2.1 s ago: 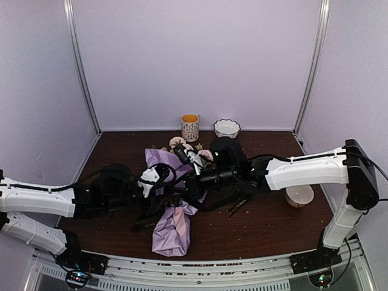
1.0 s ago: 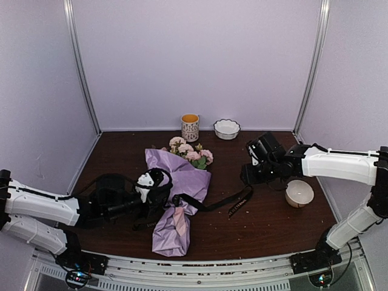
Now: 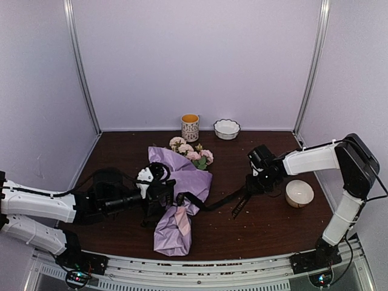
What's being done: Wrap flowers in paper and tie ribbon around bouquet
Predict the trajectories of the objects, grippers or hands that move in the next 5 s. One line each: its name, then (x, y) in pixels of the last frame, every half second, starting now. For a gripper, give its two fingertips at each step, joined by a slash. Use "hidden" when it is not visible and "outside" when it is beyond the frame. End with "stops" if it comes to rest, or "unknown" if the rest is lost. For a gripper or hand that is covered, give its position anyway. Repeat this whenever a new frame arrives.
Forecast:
black ribbon with gold lettering: (193, 204) (193, 195) (144, 197) (149, 212) (150, 212) (151, 213) (151, 214) (151, 214) (150, 215) (149, 208) (163, 204)
robot's left gripper: (172, 188)/(172, 188) (173, 189)/(173, 189) (169, 194)/(169, 194) (169, 193)/(169, 193) (170, 194)/(170, 194) (171, 196)/(171, 196) (157, 179)/(171, 191) (100, 203)/(122, 203) (110, 213)/(117, 213) (111, 184)/(111, 184) (169, 201)/(169, 201)
robot's right gripper: (251, 190)/(251, 190) (207, 142)/(207, 142) (119, 154)/(124, 153) (142, 162)/(154, 156) (172, 195)/(177, 181) (165, 197)/(165, 197) (165, 190)/(165, 190) (164, 193)/(164, 193) (162, 193)/(162, 193) (159, 184)/(159, 184) (163, 171)/(163, 171)

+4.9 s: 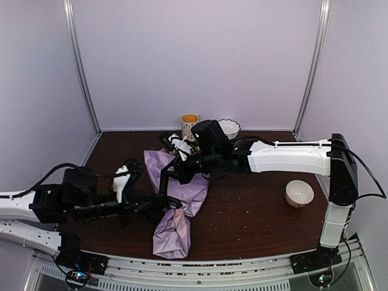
black ribbon with gold lettering: (159, 203) (185, 211) (188, 217) (187, 219) (187, 217) (187, 218) (188, 220) (188, 221) (187, 220) stops
robot's left gripper: (155, 197)/(155, 197) (231, 210)/(231, 210) (225, 184)/(235, 217) (169, 175)/(178, 189) (151, 180)/(164, 192) (166, 183)/(169, 187) (163, 193)/(163, 193) (157, 191)/(157, 191) (156, 190)/(156, 190) (146, 188)/(149, 190) (112, 190)/(131, 191)
robot's right gripper: (162, 173)/(162, 173) (164, 171)/(165, 171) (164, 172)/(164, 172) (162, 173)/(163, 173) (159, 174)/(159, 174) (158, 176)/(158, 176) (171, 188)/(175, 185) (165, 206)/(169, 202) (166, 204)/(169, 201) (168, 202)/(168, 202) (169, 202)/(169, 202)

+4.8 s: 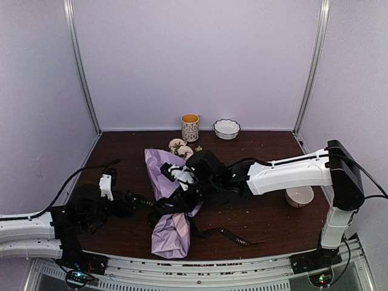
robot's left gripper: (122, 192)/(141, 196) (116, 188)/(128, 192) (152, 190)/(164, 212) (164, 192)/(171, 210) (169, 198)/(170, 200) (170, 197)/(170, 197) (170, 197)/(171, 200) (167, 202)/(167, 202) (167, 200)/(169, 204) (166, 199)/(170, 204) (162, 194)/(168, 204)
robot's right gripper: (168, 202)/(168, 202) (170, 202)/(170, 202) (172, 198)/(172, 198) (170, 199)/(170, 199) (172, 201)/(172, 200) (172, 203)/(175, 199) (176, 192)/(178, 191) (172, 204)/(173, 203) (169, 206)/(171, 204) (169, 207)/(170, 206) (171, 204)/(171, 204)

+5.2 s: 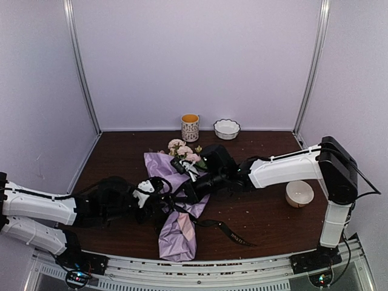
robot's left gripper: (158, 196)/(164, 205) (157, 192)/(162, 201) (162, 191)/(167, 201) (165, 195)/(169, 204) (167, 197)/(171, 206) (171, 201)/(171, 201) (168, 199)/(168, 199) stops

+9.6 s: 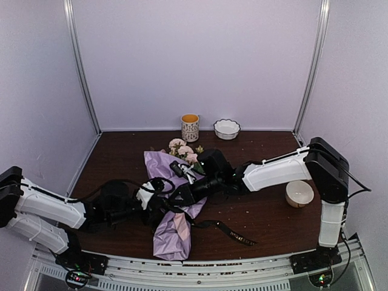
flower bouquet in purple paper: (177, 195) (177, 195) (176, 195) (176, 195) (176, 195) (176, 195) (180, 194) (184, 193) (187, 193) stops
robot's left gripper: (166, 200)/(166, 200) (166, 200)/(166, 200) (163, 196)/(167, 202) (158, 192)/(164, 201) (155, 194)/(161, 203) (149, 203)/(158, 215) (150, 207)/(150, 207) (148, 214)/(148, 214) (151, 216)/(151, 216) (150, 215)/(150, 215) (140, 210)/(154, 218)
robot's right gripper: (168, 202)/(171, 201) (166, 202)/(169, 200) (168, 199)/(168, 199) (170, 196)/(170, 195) (177, 195)/(177, 195) (178, 191)/(178, 191) (186, 187)/(186, 187) (227, 199)/(227, 199) (233, 200)/(233, 200) (232, 203)/(232, 203) (231, 201)/(240, 200)

